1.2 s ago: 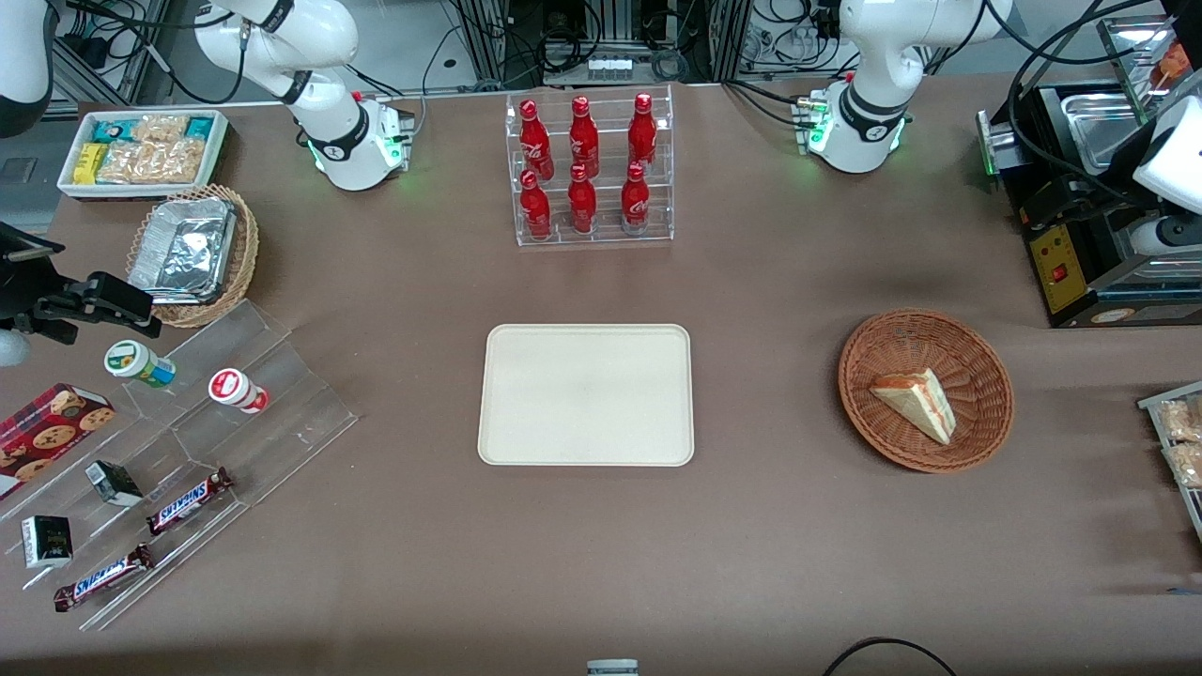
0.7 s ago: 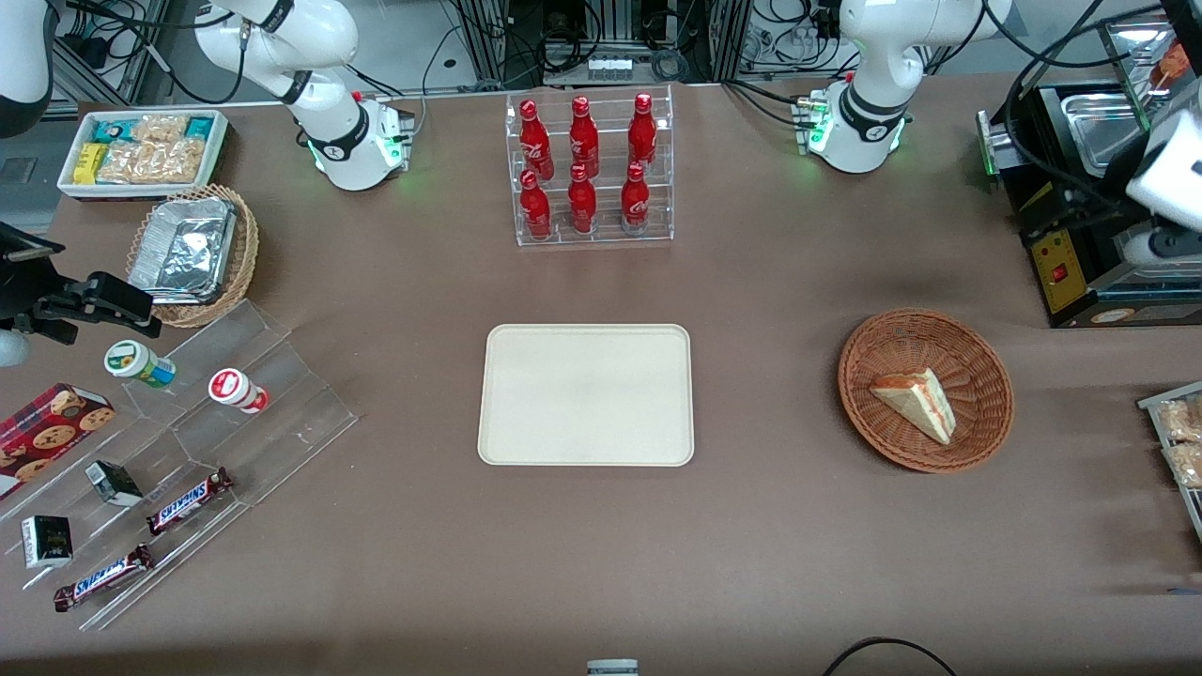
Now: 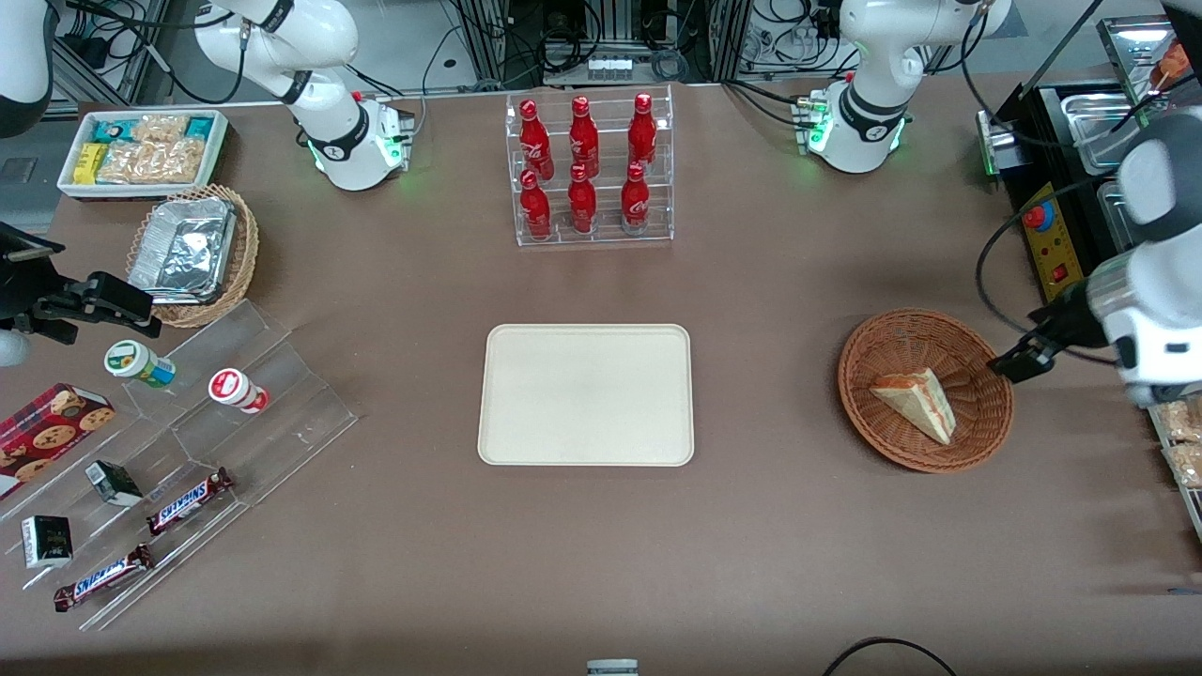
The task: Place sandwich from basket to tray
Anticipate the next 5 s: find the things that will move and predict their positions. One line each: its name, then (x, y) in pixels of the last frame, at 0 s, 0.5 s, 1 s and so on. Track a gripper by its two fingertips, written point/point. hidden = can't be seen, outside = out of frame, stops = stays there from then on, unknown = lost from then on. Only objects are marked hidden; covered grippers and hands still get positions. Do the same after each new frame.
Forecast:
triangular sandwich: (917, 404) (917, 404) (917, 404) (917, 404) (917, 404) (916, 402) (903, 378) (813, 382) (723, 386) (656, 391) (646, 396)
gripper: (993, 368)/(1030, 322) (944, 393)/(976, 350) (921, 396)/(951, 356) (913, 402)/(941, 364) (909, 400)/(928, 372) (909, 392)/(916, 382) (899, 362)/(910, 352) (821, 348)/(835, 341) (701, 343)/(717, 338) (646, 371)/(661, 368) (640, 374)/(656, 372)

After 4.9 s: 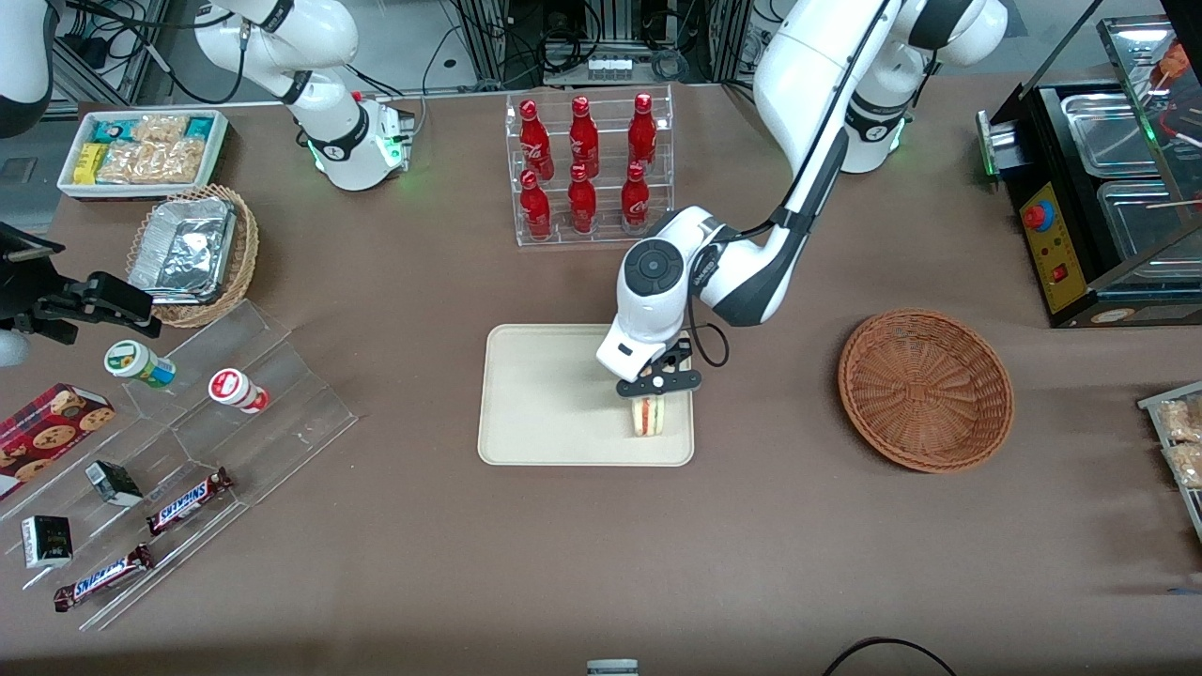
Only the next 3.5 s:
gripper: (640, 374)/(656, 372) (638, 373)/(658, 371) (621, 376)/(670, 371) (641, 371)/(695, 359) (772, 339)/(832, 311) (951, 280)/(1019, 254) (1038, 267)/(1107, 243) (1030, 259)/(1102, 241)

